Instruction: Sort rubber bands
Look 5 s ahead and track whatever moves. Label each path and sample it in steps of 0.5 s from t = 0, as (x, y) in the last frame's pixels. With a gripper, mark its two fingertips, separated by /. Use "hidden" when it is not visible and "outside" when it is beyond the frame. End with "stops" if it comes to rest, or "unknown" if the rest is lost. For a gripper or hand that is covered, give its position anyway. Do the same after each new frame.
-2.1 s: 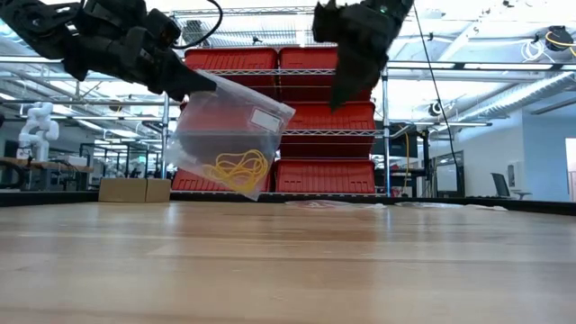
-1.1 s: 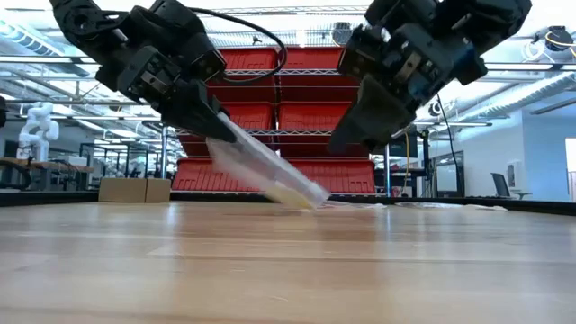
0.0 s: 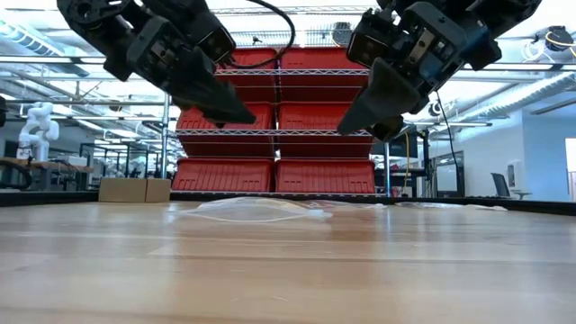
clear zip bag of yellow rubber bands: (252, 210) (252, 210) (252, 210) (252, 210) (255, 209) (274, 209) (296, 210) (297, 211) (295, 212) (295, 212) (294, 207)
robot's left gripper: (252, 123)/(241, 112) (244, 106)/(235, 96) (228, 167)/(227, 167) (222, 201)/(222, 201) (191, 217)/(191, 217) (218, 184)/(218, 184) (255, 149)/(255, 149) (245, 208)/(245, 208) (216, 167)/(216, 166) (206, 148)/(206, 148) (211, 138)/(209, 135)
robot's right gripper: (339, 130)/(339, 130) (339, 130)/(339, 130) (342, 134)/(342, 134) (328, 196)/(328, 196) (333, 219)/(333, 219) (333, 165)/(333, 165) (352, 199)/(352, 199) (374, 226)/(374, 226) (408, 189)/(408, 189) (339, 170)/(339, 170) (309, 211)/(319, 215)

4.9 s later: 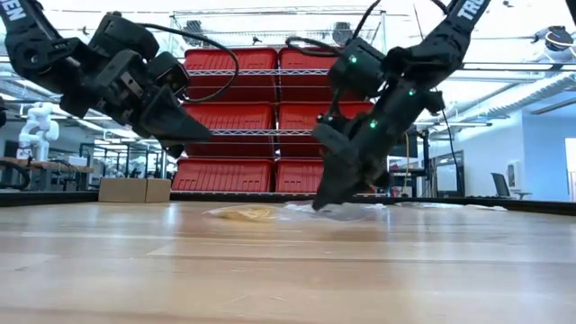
clear zip bag of yellow rubber bands: (293, 212) (297, 185) (296, 165) (290, 158) (284, 150) (281, 147) (286, 150) (291, 152) stops
robot's left gripper: (209, 139)/(208, 137) (219, 145)/(218, 142) (232, 92)/(229, 85) (245, 102)/(242, 88) (253, 98)/(249, 81) (263, 90)/(257, 72) (255, 109)/(249, 91) (251, 104)/(244, 86) (253, 90)/(245, 71) (258, 92)/(251, 75) (266, 92)/(261, 78)
robot's right gripper: (315, 205)/(324, 208) (310, 180)/(310, 180) (302, 109)/(302, 109) (296, 92)/(296, 92) stops

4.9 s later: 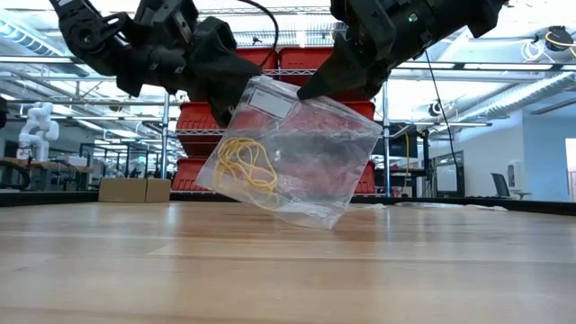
clear zip bag of yellow rubber bands: (291, 152) (292, 152) (292, 155) (292, 158) (293, 158) (295, 159) (288, 162) (276, 165) (264, 161) (258, 154) (263, 154)
robot's left gripper: (264, 87)/(258, 71) (263, 89)/(261, 84) (259, 94)/(259, 94) (260, 100)/(260, 100) (261, 102)/(261, 101) (260, 106)/(260, 106) (261, 103)/(261, 103) (261, 106)/(261, 106) (261, 102)/(261, 102) (259, 88)/(259, 88) (257, 89)/(257, 89)
robot's right gripper: (299, 95)/(299, 95) (299, 95)/(299, 95) (290, 77)/(293, 83) (278, 67)/(282, 79) (260, 79)/(264, 89) (254, 95)/(258, 101) (262, 93)/(267, 100) (270, 103)/(270, 103) (295, 123)/(295, 123) (330, 140)/(330, 140) (351, 149)/(351, 149)

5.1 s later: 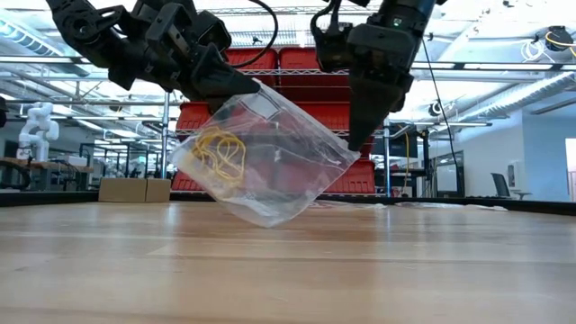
clear zip bag of yellow rubber bands: (264, 154) (269, 156) (275, 161) (275, 171) (273, 212) (270, 212) (259, 212) (226, 211) (226, 211) (228, 211) (240, 211)
clear zip bag of red rubber bands: (334, 205) (334, 205) (334, 205) (334, 205) (334, 205) (334, 205) (334, 205) (334, 205) (334, 205) (339, 206) (367, 207)
robot's left gripper: (257, 89)/(257, 89) (258, 89)/(258, 89) (252, 102)/(252, 102) (254, 118)/(253, 114) (257, 120)/(253, 111) (263, 140)/(260, 134) (260, 212)/(260, 212) (219, 186)/(219, 186) (237, 137)/(237, 137) (247, 189)/(247, 189) (217, 191)/(217, 191)
robot's right gripper: (353, 149)/(353, 149) (362, 152)/(362, 152) (382, 132)/(382, 133) (390, 121)/(390, 121) (393, 123)/(393, 123) (360, 163)/(360, 163) (370, 174)/(370, 174) (369, 164)/(369, 164) (334, 163)/(334, 163) (333, 203)/(333, 203) (363, 230)/(363, 230)

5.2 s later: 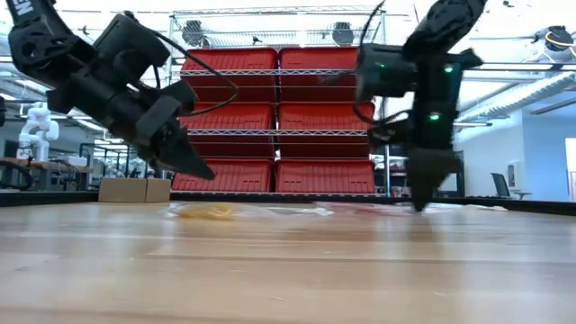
clear zip bag of yellow rubber bands: (245, 212) (245, 212) (224, 210) (203, 209) (201, 209) (196, 209) (186, 209) (174, 209) (162, 209) stops
clear zip bag of red rubber bands: (378, 208) (405, 209) (395, 210) (385, 211) (361, 213) (348, 214) (344, 214) (333, 214) (322, 213) (313, 213) (311, 213)
robot's left gripper: (211, 182)/(211, 182) (244, 168)/(244, 168) (233, 209)/(233, 209) (190, 204)/(190, 204) (192, 173)/(192, 173) (200, 198)/(200, 198) (173, 213)/(173, 213) (168, 188)/(168, 188) stops
robot's right gripper: (408, 217)/(408, 217) (385, 168)/(385, 168) (384, 213)/(384, 213) (375, 215)/(375, 215) (351, 211)/(351, 211) (338, 193)/(338, 193) (365, 208)/(365, 208) (347, 217)/(347, 217) (340, 216)/(340, 216) (330, 209)/(330, 209) (385, 168)/(385, 168)

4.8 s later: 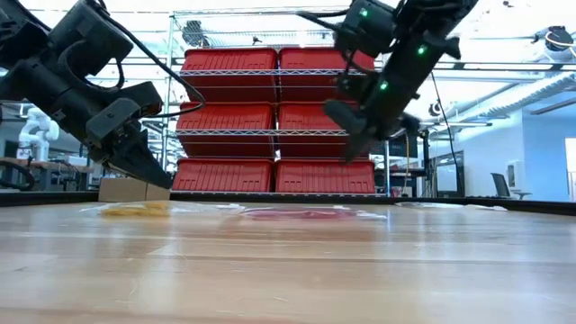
clear zip bag of red rubber bands: (311, 213) (311, 213) (304, 215) (299, 217) (299, 217) (302, 215) stops
clear zip bag of black rubber bands: (448, 206) (448, 206) (456, 209) (467, 212) (482, 213) stops
robot's right gripper: (338, 165)/(338, 165) (418, 201)/(418, 201) (413, 225)/(413, 225) (521, 224)/(521, 224) (398, 155)/(398, 155) (367, 215)/(367, 215) (360, 211)/(360, 211) (346, 204)/(346, 204) (338, 201)/(338, 201) (339, 205)/(339, 205) (332, 202)/(332, 202)

